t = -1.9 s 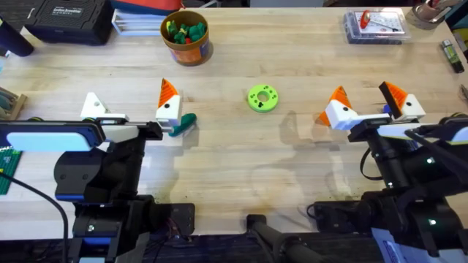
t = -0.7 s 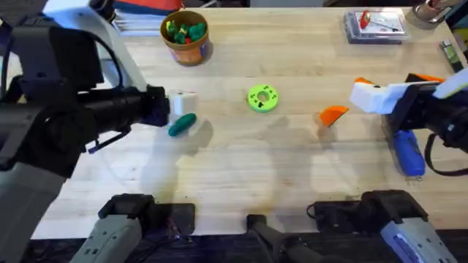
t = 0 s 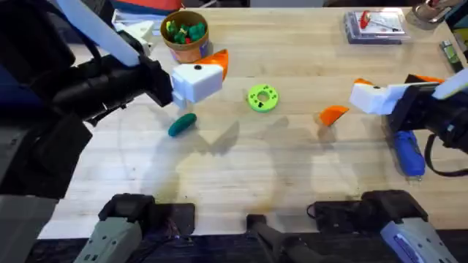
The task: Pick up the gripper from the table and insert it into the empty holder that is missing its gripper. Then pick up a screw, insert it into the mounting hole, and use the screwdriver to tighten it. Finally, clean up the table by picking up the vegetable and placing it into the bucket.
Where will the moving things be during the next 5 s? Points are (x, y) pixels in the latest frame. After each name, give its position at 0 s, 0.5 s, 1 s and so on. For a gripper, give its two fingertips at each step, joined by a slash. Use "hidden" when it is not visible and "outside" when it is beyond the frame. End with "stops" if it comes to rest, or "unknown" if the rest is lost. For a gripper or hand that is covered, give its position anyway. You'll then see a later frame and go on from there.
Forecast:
orange gripper finger piece: (333, 115) (333, 115) (333, 115) (333, 115) (333, 115) (333, 115) (333, 115) (333, 115) (333, 115) (325, 109) (307, 93)
left gripper: (153, 21)/(227, 50) (154, 45)/(234, 89) (162, 81)/(230, 114) (188, 100)/(242, 140) (192, 102)/(244, 144) stops
right gripper: (355, 80)/(408, 75) (355, 80)/(408, 75) (355, 80)/(408, 75) (355, 80)/(408, 75) (355, 80)/(408, 75) (355, 80)/(408, 75) (350, 86)/(400, 82) (340, 95)/(379, 93) (326, 110)/(348, 109) (316, 113)/(329, 112) (300, 94)/(308, 99)

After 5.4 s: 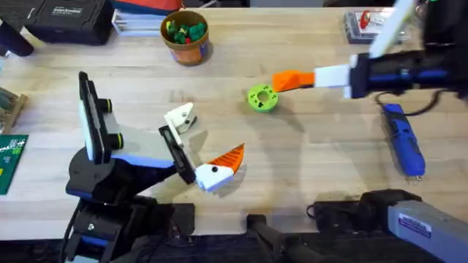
orange gripper finger piece: (291, 80) (245, 102) (223, 111) (213, 115) (206, 117) (200, 117) (194, 117) (190, 116) (191, 116) (193, 116) (196, 117)
left gripper: (192, 103)/(244, 143) (192, 103)/(244, 143) (192, 103)/(244, 143) (192, 103)/(244, 143) (192, 103)/(244, 143) (189, 102)/(243, 140) (187, 101)/(241, 137) (185, 100)/(240, 135) (185, 100)/(240, 135) (189, 101)/(242, 138) (219, 110)/(244, 142)
right gripper: (287, 78)/(290, 88) (246, 98)/(251, 107) (229, 106)/(234, 115) (220, 109)/(226, 118) (212, 109)/(219, 120) (204, 109)/(212, 120) (196, 109)/(205, 118) (190, 108)/(199, 117) (186, 109)/(195, 117) (185, 105)/(195, 118) (185, 95)/(201, 117)

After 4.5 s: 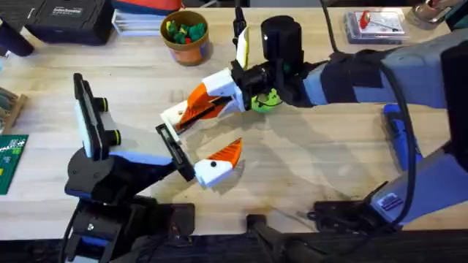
small black screw: (260, 104) (260, 104) (260, 104) (260, 104) (260, 104) (260, 103) (260, 101) (260, 98) (247, 84) (236, 73) hidden
left gripper: (187, 101)/(242, 137) (219, 110)/(244, 142) stops
right gripper: (185, 105)/(195, 118) (183, 98)/(199, 120) (210, 53)/(224, 74) (237, 83)/(252, 92) (252, 101)/(263, 105) (255, 101)/(264, 105) (257, 99)/(263, 102) (258, 98)/(263, 100) (244, 81)/(249, 84) (214, 80)/(219, 83) (183, 100)/(188, 103)

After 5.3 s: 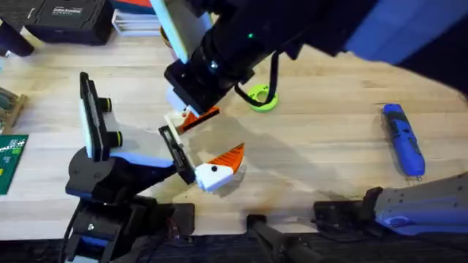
right gripper: (181, 108)/(186, 111) (182, 113)/(187, 116) (181, 113)/(186, 116) (180, 113)/(185, 115) (180, 113)/(185, 116) (180, 114)/(186, 117) (177, 116)/(187, 116) (169, 122)/(190, 113) (189, 133)/(215, 113) (228, 147)/(254, 116) (268, 162)/(293, 119)

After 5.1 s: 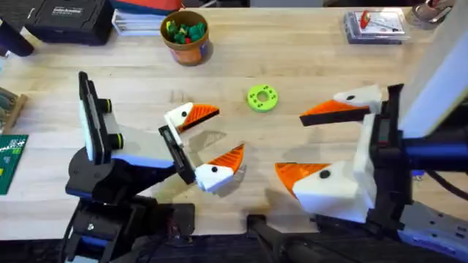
orange gripper finger piece: (196, 117) (208, 128) stops
small black screw: (184, 114) (192, 129) stops
left gripper: (219, 110)/(244, 143) (229, 123)/(234, 130) stops
right gripper: (276, 164)/(301, 119) (263, 163)/(290, 120) (301, 147)/(332, 117) (350, 126)/(388, 112) (399, 106)/(443, 107) (394, 112)/(432, 114) (388, 118)/(421, 122) (382, 123)/(410, 129) (377, 123)/(412, 129) (376, 125)/(412, 129) (378, 129)/(411, 129)

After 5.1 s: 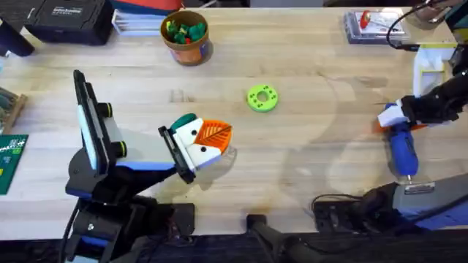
blue electric screwdriver: (401, 140) (399, 139) (399, 135) (397, 133) (395, 135) (396, 135) (395, 135) (400, 122) (404, 110) (409, 97) (400, 83)
right gripper: (378, 129)/(411, 129) (384, 125)/(409, 129) (386, 120)/(410, 126) (383, 118)/(409, 123) (373, 123)/(406, 126) (369, 122)/(408, 126) (375, 121)/(406, 122) (384, 107)/(411, 110) (394, 93)/(417, 97) (403, 79)/(423, 85) (393, 66)/(414, 73)

